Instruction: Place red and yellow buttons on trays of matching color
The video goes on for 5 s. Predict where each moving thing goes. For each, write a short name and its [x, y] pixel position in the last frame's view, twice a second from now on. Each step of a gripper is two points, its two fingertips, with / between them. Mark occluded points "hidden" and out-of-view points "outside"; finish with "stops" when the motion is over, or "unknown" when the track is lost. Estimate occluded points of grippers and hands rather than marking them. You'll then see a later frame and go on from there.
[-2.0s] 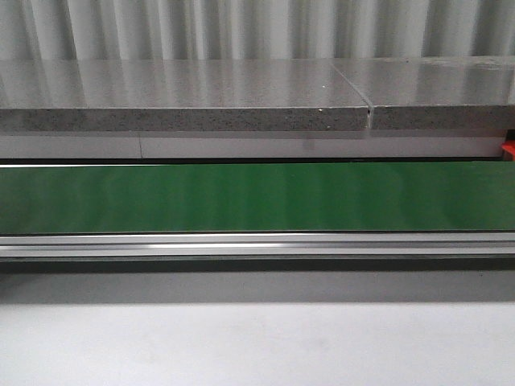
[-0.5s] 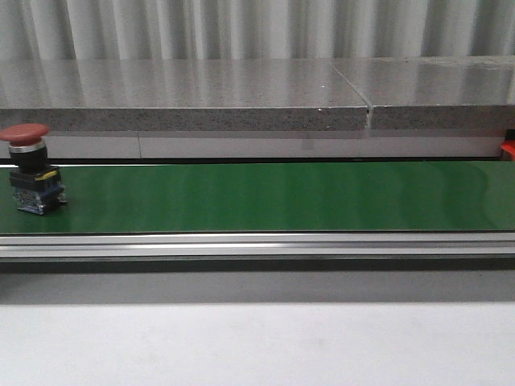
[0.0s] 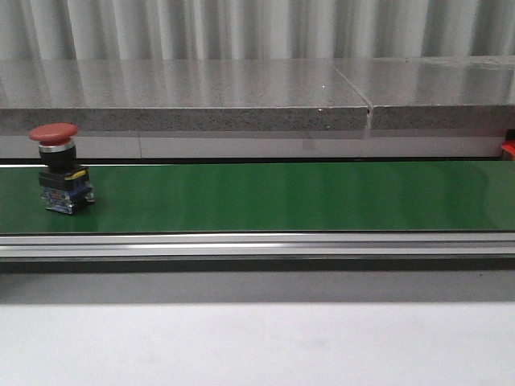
red mushroom push button: [63, 169] [90, 168] [118, 168] [149, 168] [179, 167] [209, 167] [237, 166] [267, 166] [297, 166] [323, 166] [355, 166]
yellow mushroom push button: hidden hidden hidden hidden hidden hidden hidden [1, 175] [13, 167] [35, 167] [67, 166]

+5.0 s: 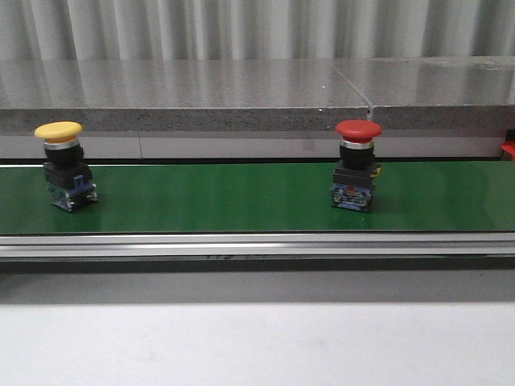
red mushroom push button: [356, 166] [385, 166] [416, 165] [446, 165] [474, 162] [488, 151] hidden hidden hidden hidden hidden
yellow mushroom push button: [67, 166] [93, 166] [123, 166] [152, 166] [180, 165] [210, 165] [239, 164] [269, 164] [298, 164] [326, 164] [354, 163]
black robot gripper: outside outside outside [444, 158]/[463, 148] [428, 165]/[452, 152] [443, 157]/[462, 150] outside outside outside outside outside

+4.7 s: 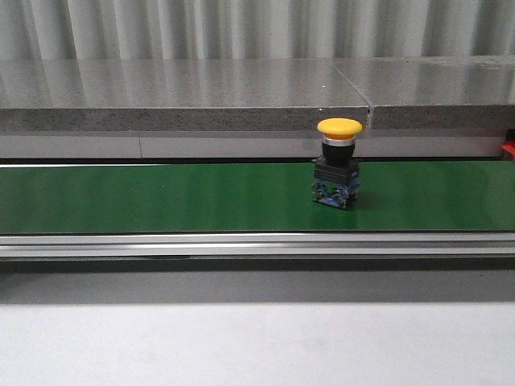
yellow mushroom push button: [337, 163] [366, 163] [394, 163] [423, 162] [453, 162] [482, 162] [501, 162] hidden hidden hidden hidden

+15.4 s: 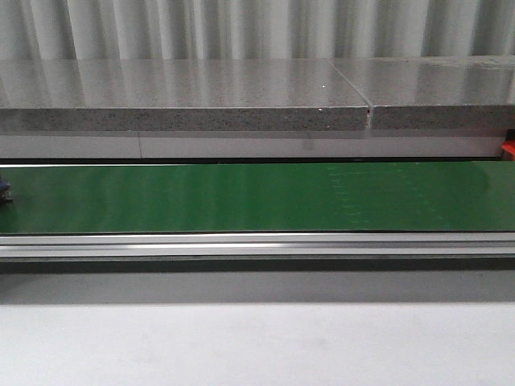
red mushroom push button: [1, 180] [9, 167] [36, 167] [64, 166] [90, 166] [117, 165] [146, 165] [174, 165] [203, 165] [232, 164] [258, 164]

